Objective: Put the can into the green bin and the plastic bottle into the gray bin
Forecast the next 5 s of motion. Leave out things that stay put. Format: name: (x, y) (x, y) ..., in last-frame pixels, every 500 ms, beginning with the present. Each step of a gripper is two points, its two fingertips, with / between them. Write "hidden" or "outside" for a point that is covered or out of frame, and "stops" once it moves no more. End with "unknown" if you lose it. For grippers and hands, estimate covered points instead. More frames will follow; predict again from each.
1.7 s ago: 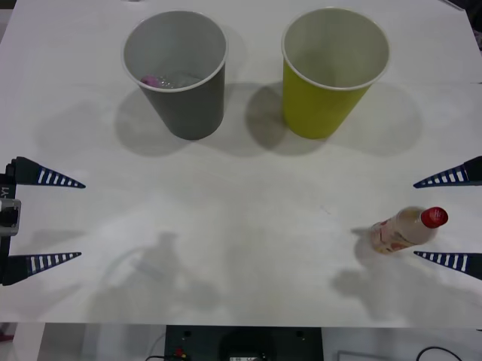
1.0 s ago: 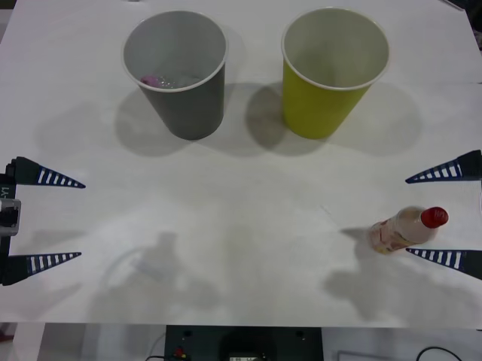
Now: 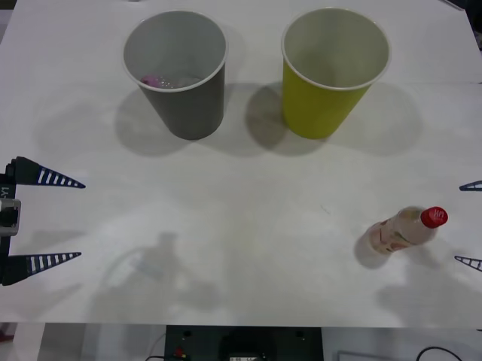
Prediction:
plastic bottle with red cap: (404, 229) (404, 229) (404, 229) (404, 229) (404, 229) (404, 229) (404, 230) (401, 231) (402, 226) (404, 215) (404, 199)
robot's right gripper: (461, 255)/(464, 191) (456, 264)/(467, 203) (440, 264)/(460, 211) (424, 263)/(449, 217) (403, 259)/(430, 220) (381, 248)/(409, 212) (375, 240)/(398, 211) (381, 230)/(388, 222) (382, 229)/(389, 219) (385, 224)/(390, 214) (385, 208)/(390, 198)

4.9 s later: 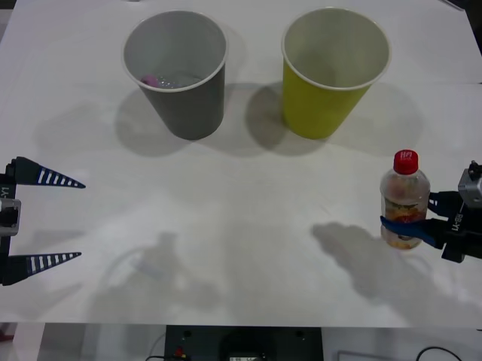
plastic bottle with red cap: (404, 202) (399, 174) (384, 143) (354, 106) (318, 62) (274, 28) (224, 21) (174, 14) (157, 17) (175, 50) (175, 50)
robot's right gripper: (385, 210)/(390, 200) (384, 189)/(389, 179) (366, 159)/(372, 150) (336, 128)/(342, 116) (305, 85)/(312, 75) (263, 35)/(270, 26) (200, 10)/(208, 0) (154, 7)/outside (140, 16)/(152, 1) (134, 26)/outside (183, 16)/outside

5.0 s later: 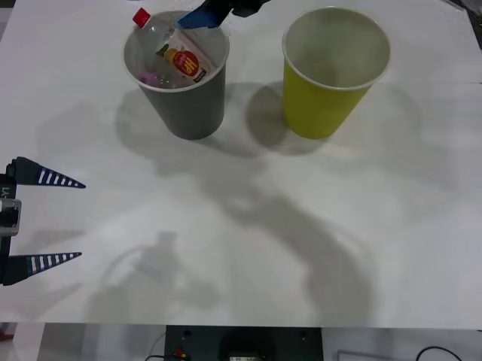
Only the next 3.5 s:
robot's right gripper: (183, 16)/outside (254, 53)/(278, 1) (306, 108)/(324, 44) (359, 166)/(364, 96) (389, 201)/(391, 133) (413, 239)/(412, 171) (422, 250)/(422, 184) (427, 249)/(428, 183)

